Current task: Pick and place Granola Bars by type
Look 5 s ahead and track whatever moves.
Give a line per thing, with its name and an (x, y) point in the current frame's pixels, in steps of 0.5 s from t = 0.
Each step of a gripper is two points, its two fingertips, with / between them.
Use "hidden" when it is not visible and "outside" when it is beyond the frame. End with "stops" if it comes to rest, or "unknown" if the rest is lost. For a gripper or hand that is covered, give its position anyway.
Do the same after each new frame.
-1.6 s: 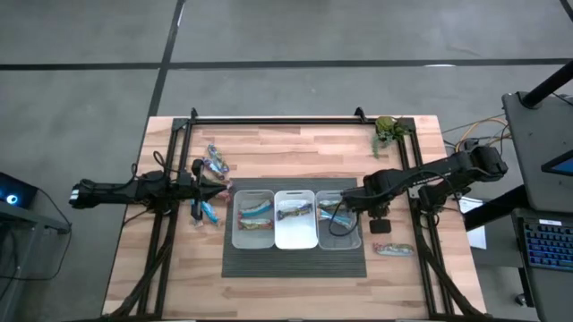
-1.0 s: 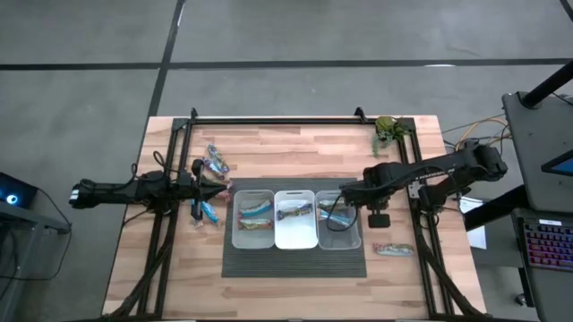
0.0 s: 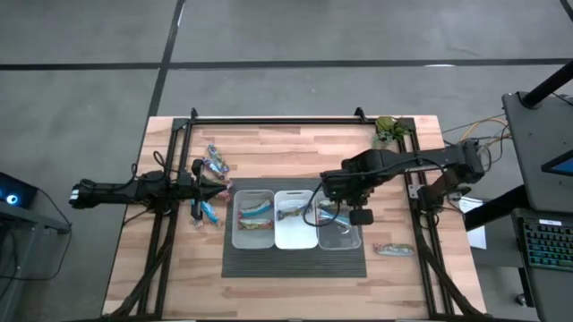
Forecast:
robot's right gripper: (352, 200)/(352, 200) (342, 203)/(342, 203) (336, 207)/(336, 207) (334, 210)/(334, 210) (335, 212)/(335, 212) (339, 212)/(339, 211) (340, 213)/(339, 209) (340, 210)/(340, 210) (348, 210)/(348, 210) (366, 217)/(366, 217) (379, 231)/(379, 231)

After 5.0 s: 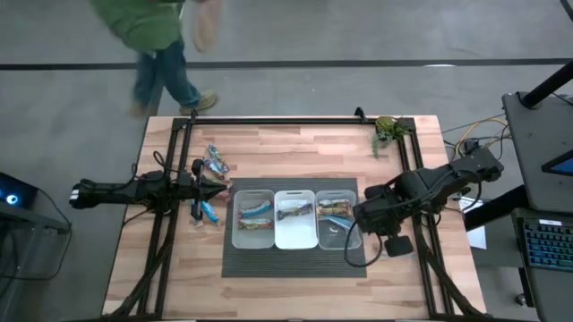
robot's right gripper: (379, 231)/(379, 231) (394, 226)/(394, 226) (402, 225)/(402, 225) (397, 238)/(397, 238) (393, 241)/(393, 241) (398, 247)/(398, 247) (401, 250)/(401, 250) (396, 256)/(395, 254) (396, 256)/(392, 245) (390, 254)/(387, 240) (389, 253)/(386, 239)

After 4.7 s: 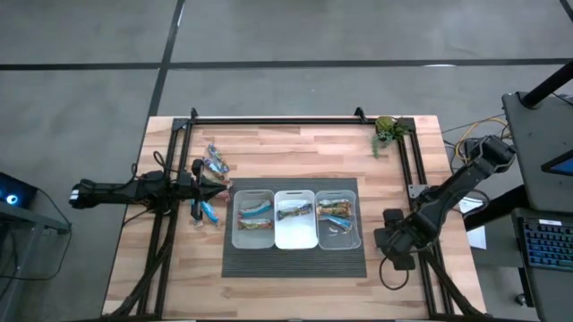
robot's right gripper: (390, 253)/(387, 239) (388, 254)/(385, 240) (387, 254)/(384, 241) (386, 254)/(383, 241) (386, 252)/(383, 242) (385, 250)/(384, 243) (385, 249)/(384, 246) (389, 254)/(388, 251) (388, 255)/(388, 254) (390, 255)/(390, 255) (381, 255)/(381, 255)

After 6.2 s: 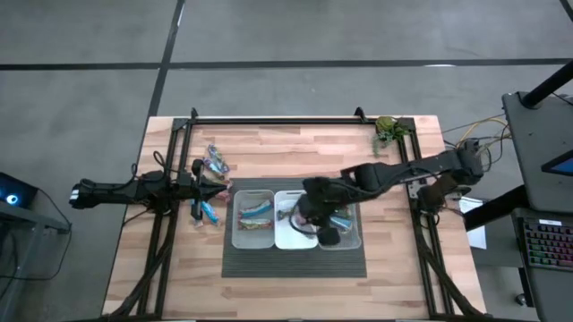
granola bar in silver and pink wrapper: (307, 226) (277, 220) (260, 208) (257, 206) (263, 214) (263, 219) (260, 221) (257, 223) (257, 223) (261, 224) (261, 228)
robot's right gripper: (304, 224)/(304, 224) (275, 215)/(275, 215) (259, 201)/(259, 200) (259, 194)/(259, 194) (265, 203)/(265, 203) (264, 210)/(264, 210) (257, 213)/(257, 213) stops

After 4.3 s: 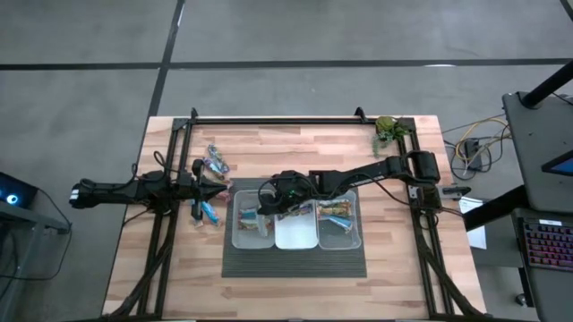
robot's right gripper: (258, 212)/(260, 212) (256, 212)/(261, 212) (258, 206)/(259, 205) (270, 188)/(270, 188) (293, 176)/(293, 176) (319, 181)/(319, 181) (338, 178)/(338, 178) (351, 182)/(351, 182) (358, 186)/(358, 186) (359, 191)/(359, 191) (359, 191)/(359, 191)

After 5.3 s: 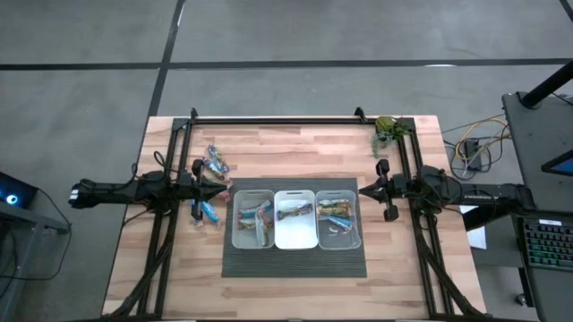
robot's left gripper: (227, 187)/(227, 187) (227, 187)/(227, 187) (227, 187)/(227, 187) (227, 186)/(227, 186) (224, 182)/(224, 182) (221, 179)/(221, 179) (217, 170)/(217, 170) (221, 158)/(221, 158) (227, 139)/(230, 147) (218, 132)/(223, 143) (215, 131)/(219, 142)

